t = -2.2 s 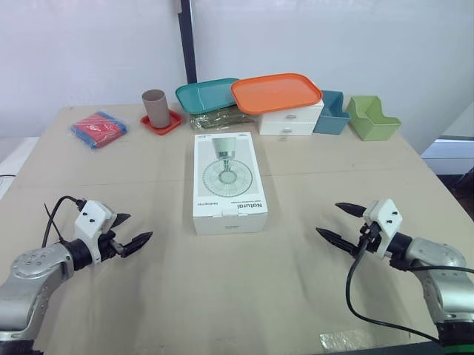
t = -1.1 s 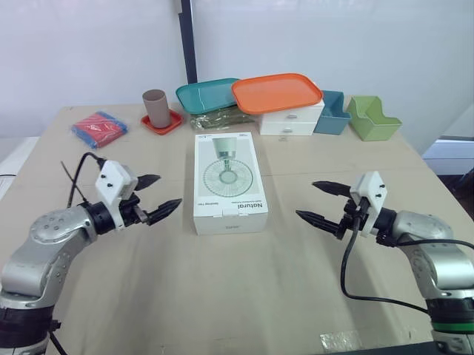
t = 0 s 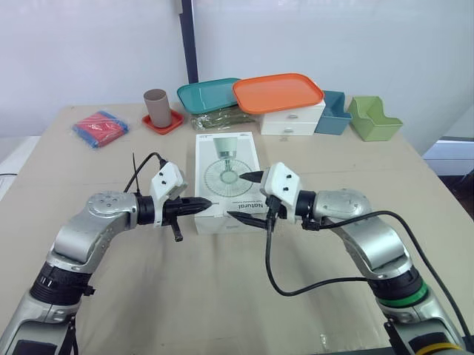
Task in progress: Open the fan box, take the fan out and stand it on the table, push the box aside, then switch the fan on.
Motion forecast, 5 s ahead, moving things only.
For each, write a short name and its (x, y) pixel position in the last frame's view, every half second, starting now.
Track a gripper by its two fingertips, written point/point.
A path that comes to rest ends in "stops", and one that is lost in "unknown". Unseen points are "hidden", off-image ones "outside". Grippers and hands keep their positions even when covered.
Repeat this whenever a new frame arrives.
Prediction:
right gripper: (227, 212)/(238, 176) (226, 215)/(236, 179) (226, 215)/(236, 179) (231, 193)/(245, 158) (241, 216)/(251, 179) (252, 252)/(255, 212) (259, 279)/(258, 238) (257, 270)/(259, 233) (254, 261)/(260, 228) (257, 259)/(261, 236) (257, 239)/(259, 234)

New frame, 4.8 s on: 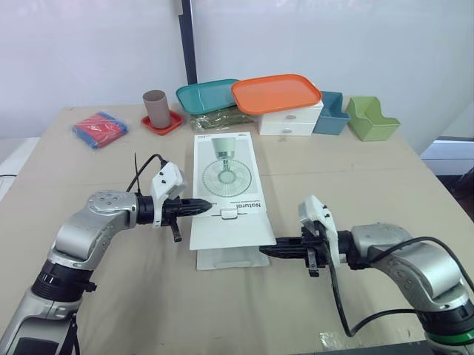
left gripper: (213, 206)/(210, 203) (208, 207)/(206, 204) (200, 190)/(198, 187) (196, 171)/(194, 169) (200, 205)/(198, 203) (207, 213)/(204, 211) (208, 196)/(205, 193) (214, 192)/(212, 190) (219, 192)/(217, 190) stops
right gripper: (258, 249)/(261, 243) (254, 225)/(256, 221) (245, 202)/(247, 198) (244, 187)/(245, 184) (241, 194)/(243, 192) (241, 196)/(243, 194) (242, 196)/(244, 193) (242, 195)/(244, 192) (243, 195)/(245, 192) (251, 202)/(253, 199) (264, 214)/(265, 211)

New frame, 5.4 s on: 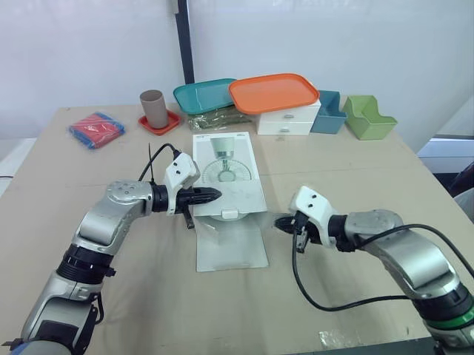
left gripper: (222, 195)/(220, 192) (223, 195)/(220, 192) (225, 195)/(223, 193) (226, 196)/(224, 194) (226, 198)/(224, 196) (226, 203)/(224, 201) (226, 222)/(223, 219) (208, 233)/(206, 230) (189, 226)/(187, 224) (189, 210)/(187, 208) (194, 206)/(192, 204)
right gripper: (274, 223)/(276, 220) (268, 205)/(269, 202) (261, 203)/(263, 200) (259, 202)/(260, 199) (249, 196)/(251, 193) (241, 191)/(243, 188) stops

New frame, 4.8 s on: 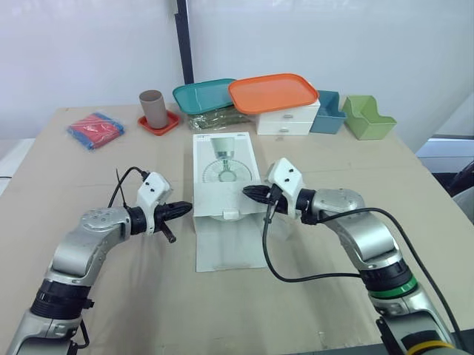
left gripper: (193, 206)/(191, 204) (195, 205)/(193, 203) (198, 204)/(195, 202) (199, 216)/(197, 214) (208, 243)/(206, 241) (221, 264)/(219, 262) (226, 266)/(224, 264) (226, 263)/(224, 261) (227, 274)/(225, 272) (228, 284)/(226, 283) (231, 278)/(229, 276)

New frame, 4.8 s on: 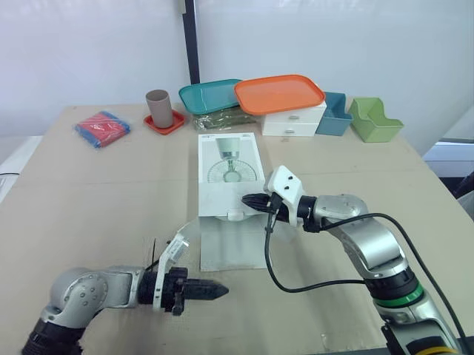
left gripper: (229, 291)/(227, 289) (235, 258)/(233, 256) (237, 230)/(237, 228) (231, 223)/(232, 220) (231, 223)/(233, 220) (233, 224)/(236, 220) (232, 222)/(236, 217) (231, 219)/(234, 214) stops

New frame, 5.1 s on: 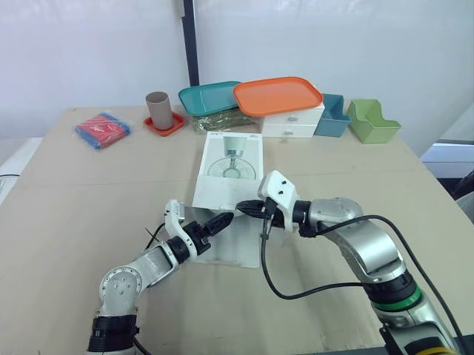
mint green desk fan: (231, 186) (231, 186) (231, 186) (231, 187) (230, 191) (228, 200) (226, 208) (225, 211) (226, 210) (226, 218) (226, 234)
left gripper: (230, 218)/(233, 213) (230, 217)/(234, 212) (232, 214)/(236, 209) (230, 214)/(232, 210) (225, 220)/(227, 216) (217, 234)/(220, 230) (208, 247)/(213, 243) (205, 249)/(209, 245) (205, 243)/(208, 238) (204, 252)/(206, 248) (202, 273)/(205, 269)

